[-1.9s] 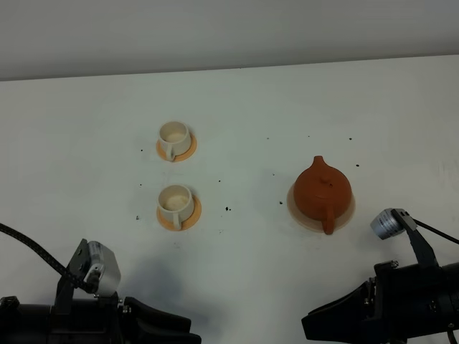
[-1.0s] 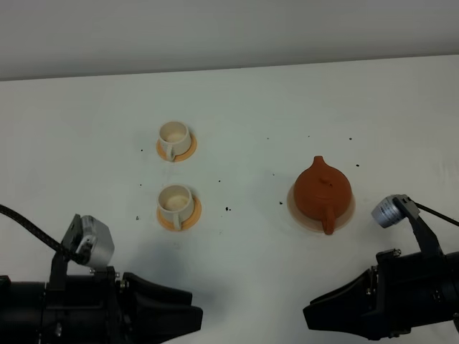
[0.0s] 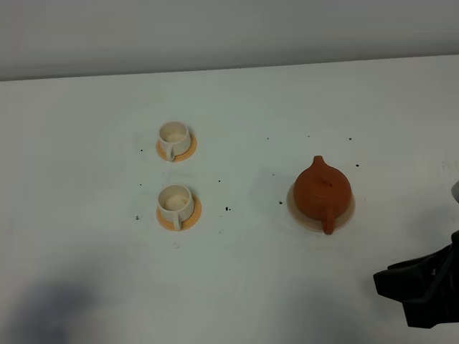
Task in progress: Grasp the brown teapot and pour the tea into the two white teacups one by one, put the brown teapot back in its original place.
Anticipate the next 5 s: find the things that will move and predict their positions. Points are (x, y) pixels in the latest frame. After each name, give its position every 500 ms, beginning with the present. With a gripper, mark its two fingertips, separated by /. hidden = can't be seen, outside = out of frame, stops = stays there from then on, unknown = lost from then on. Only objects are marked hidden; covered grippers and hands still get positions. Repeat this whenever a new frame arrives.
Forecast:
right gripper: (375, 282)/(389, 271) (376, 267)/(390, 256) (378, 246)/(393, 236) (357, 210)/(376, 196) (336, 188)/(357, 175) (335, 186)/(357, 186) (321, 197)/(342, 195) (322, 210)/(344, 208) (324, 223)/(347, 221) (324, 225)/(347, 223) (317, 220)/(346, 217)

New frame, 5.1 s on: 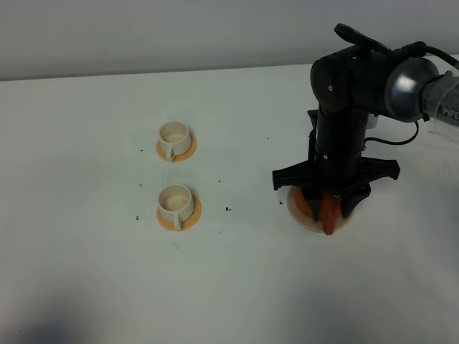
brown clay teapot: (323, 193) (323, 193) (324, 193) (324, 192) (324, 192) (325, 192) (326, 190) (327, 186) (330, 170) (316, 153) (275, 125)
right gripper: (316, 219)/(346, 216) (319, 227)/(346, 224) (320, 227)/(345, 224) (320, 226)/(345, 223) (321, 224)/(344, 221) (332, 224)/(343, 222) (335, 221)/(346, 219) (336, 212)/(347, 210) (343, 196)/(354, 193) (333, 178)/(343, 174) (296, 150)/(303, 145)

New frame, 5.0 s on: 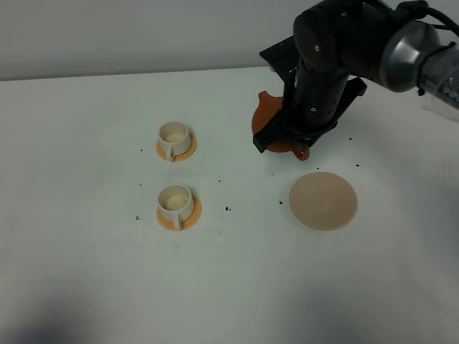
brown clay teapot: (279, 125) (234, 122) (215, 131) (205, 123) (205, 118) (206, 112) (205, 109) (200, 112) (199, 109) (198, 106) (198, 103)
right gripper: (299, 150)/(307, 145) (258, 143)/(265, 137) (244, 145)/(248, 139) (235, 132)/(238, 126) (236, 124)/(237, 117) (237, 116)/(237, 109) (236, 110)/(235, 103) (233, 109)/(231, 102) (232, 101)/(229, 95) (231, 92)/(227, 86) (231, 86)/(226, 80)

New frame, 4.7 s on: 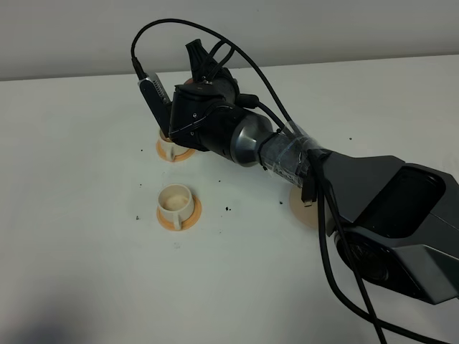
brown clay teapot: (198, 105) (198, 102) (199, 100) (198, 98) (198, 97) (198, 96) (197, 95) (198, 97) (201, 103) (205, 106) (209, 112)
right gripper: (231, 89)/(227, 83) (231, 84)/(226, 78) (230, 79)/(225, 73) (231, 76)/(225, 71) (231, 74)/(225, 69) (230, 73)/(224, 68) (230, 73)/(224, 67) (231, 75)/(226, 69) (236, 85)/(231, 78) (240, 97)/(237, 90) (243, 113)/(243, 106)

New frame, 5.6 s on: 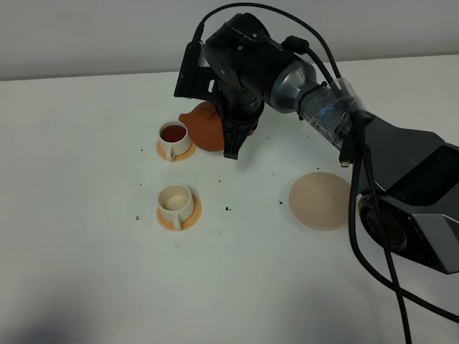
brown clay teapot: (212, 126) (219, 118) (219, 123) (225, 119) (231, 124) (238, 173) (235, 192) (221, 191) (216, 185) (212, 178) (207, 172)
right gripper: (245, 133)/(247, 125) (247, 133)/(251, 126) (244, 140)/(249, 133) (251, 139)/(256, 133) (259, 146)/(264, 140) (270, 189)/(274, 182) (268, 202)/(271, 194) (257, 193)/(259, 185) (252, 184)/(252, 176) (248, 175)/(246, 167) (243, 165)/(240, 156)

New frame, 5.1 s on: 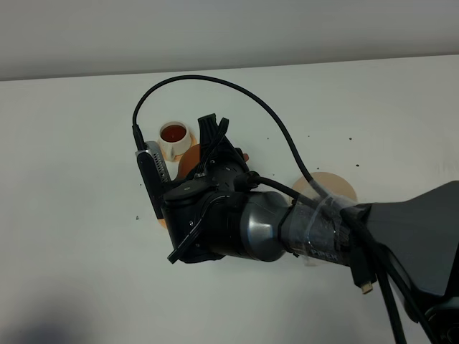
brown clay teapot: (206, 171) (203, 166) (201, 161) (202, 158) (203, 155) (204, 152) (204, 151) (203, 149) (200, 148) (197, 148) (195, 147)
right gripper: (242, 162)/(239, 153) (238, 155)/(234, 146) (235, 146)/(229, 138) (234, 141)/(228, 134) (234, 138)/(226, 132) (233, 135)/(225, 129) (231, 132)/(222, 126) (228, 129)/(219, 123) (225, 126)/(215, 120) (220, 125)/(210, 119) (217, 123)/(207, 118)

